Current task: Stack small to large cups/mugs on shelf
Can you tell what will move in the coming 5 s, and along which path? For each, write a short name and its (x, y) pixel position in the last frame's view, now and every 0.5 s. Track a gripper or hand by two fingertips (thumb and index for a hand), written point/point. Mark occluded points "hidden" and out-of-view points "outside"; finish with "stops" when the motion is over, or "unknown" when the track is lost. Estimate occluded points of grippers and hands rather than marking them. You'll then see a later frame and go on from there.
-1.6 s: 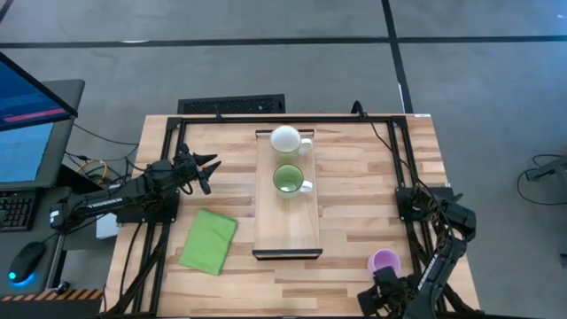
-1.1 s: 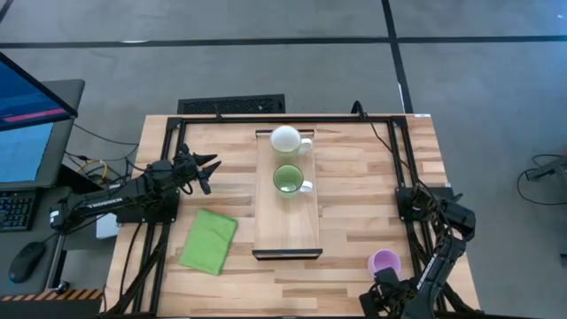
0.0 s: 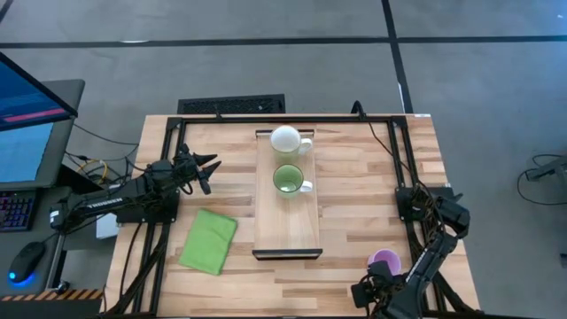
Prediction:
purple mug: (384, 265) (384, 265) (384, 265) (384, 265) (384, 265) (383, 265) (380, 266) (384, 257) (375, 245) (358, 232) (340, 222)
robot's right gripper: (371, 285)/(389, 282) (377, 289)/(396, 287) (377, 289)/(395, 287) (372, 292)/(389, 291) (377, 282)/(390, 282) (380, 283)/(387, 282) (384, 283)/(388, 283) (386, 276)/(390, 275) (384, 263)/(388, 262) (364, 245)/(368, 243) (351, 237)/(354, 234)

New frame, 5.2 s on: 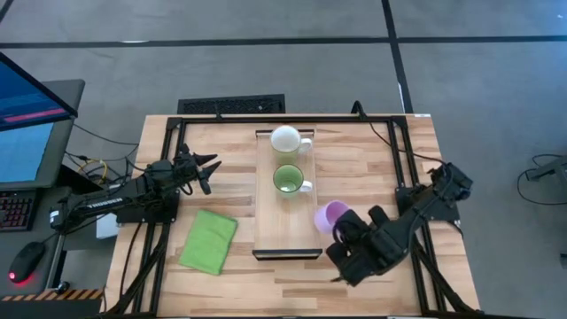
purple mug: (332, 218) (320, 211) (304, 216) (298, 220) (294, 220) (294, 219) (293, 220) (289, 222) (291, 224) (293, 221) (293, 220)
robot's right gripper: (345, 231)/(347, 229) (335, 222)/(338, 219) (321, 223)/(322, 219) (315, 223)/(316, 219) (311, 220)/(312, 216) (312, 218)/(312, 214) (309, 219)/(309, 215) (305, 222)/(305, 218) (307, 221)/(307, 217) (310, 219)/(310, 214) (311, 219)/(311, 214)

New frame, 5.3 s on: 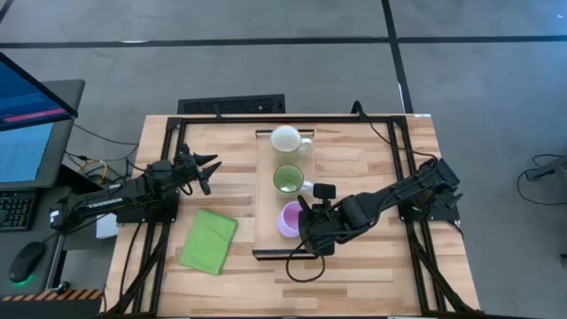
robot's right gripper: (311, 219)/(311, 214) (311, 221)/(311, 212) (310, 220)/(310, 209) (310, 217)/(309, 205) (307, 222)/(306, 211) (305, 222)/(304, 211) (308, 222)/(307, 211) (311, 225)/(310, 207) (323, 216)/(324, 196) (340, 169)/(348, 149) (385, 119)/(402, 104)

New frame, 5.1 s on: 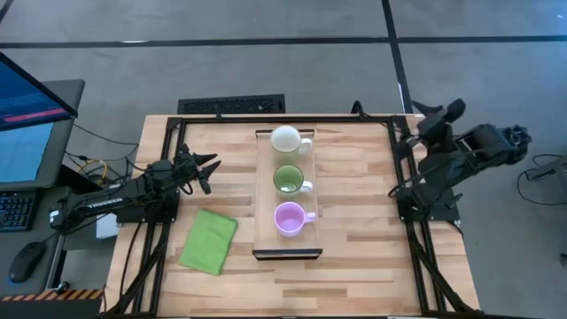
robot's left gripper: (218, 155)/(221, 161) (216, 151)/(219, 157) (215, 151)/(219, 156) (203, 133)/(208, 137) (193, 119)/(199, 123) (197, 118)/(202, 122) (197, 118)/(202, 123) (197, 119)/(202, 123) (198, 120)/(203, 124) (202, 123)/(206, 128) (203, 127)/(208, 132)
robot's right gripper: (394, 116)/(411, 102) (392, 125)/(410, 115) (388, 123)/(406, 114) (401, 103)/(421, 102) (409, 98)/(427, 101) (413, 92)/(429, 99) (406, 84)/(420, 92) (411, 93)/(427, 100) (378, 115)/(395, 114) (367, 128)/(384, 123) (353, 161)/(368, 155)

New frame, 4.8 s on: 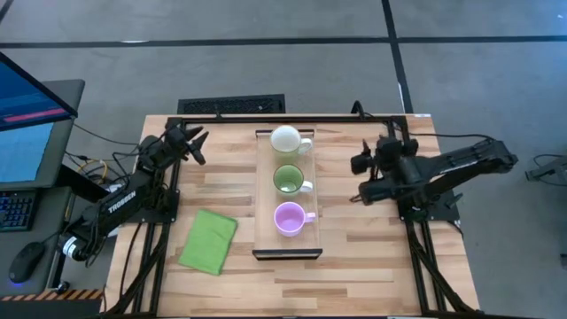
robot's left gripper: (203, 126)/(207, 130) (204, 129)/(209, 133) (205, 130)/(209, 135) (205, 130)/(209, 135) (205, 130)/(209, 135) (205, 130)/(209, 135) (199, 122)/(204, 126) (197, 117)/(202, 121) (192, 124)/(198, 128) (188, 131)/(193, 134) (190, 132)/(195, 135)
robot's right gripper: (363, 138)/(380, 133) (323, 177)/(329, 159) (342, 143)/(350, 126) (359, 148)/(368, 135) (364, 152)/(372, 140) (369, 138)/(381, 130) (378, 130)/(392, 124) stops

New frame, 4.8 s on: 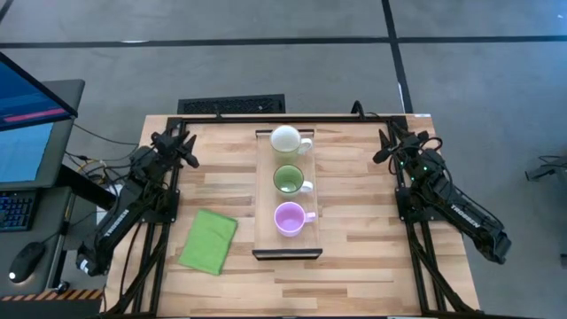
human hand: outside outside outside outside outside outside outside outside (2, 303)/(10, 288) (4, 282)/(18, 264) (4, 273)/(21, 254)

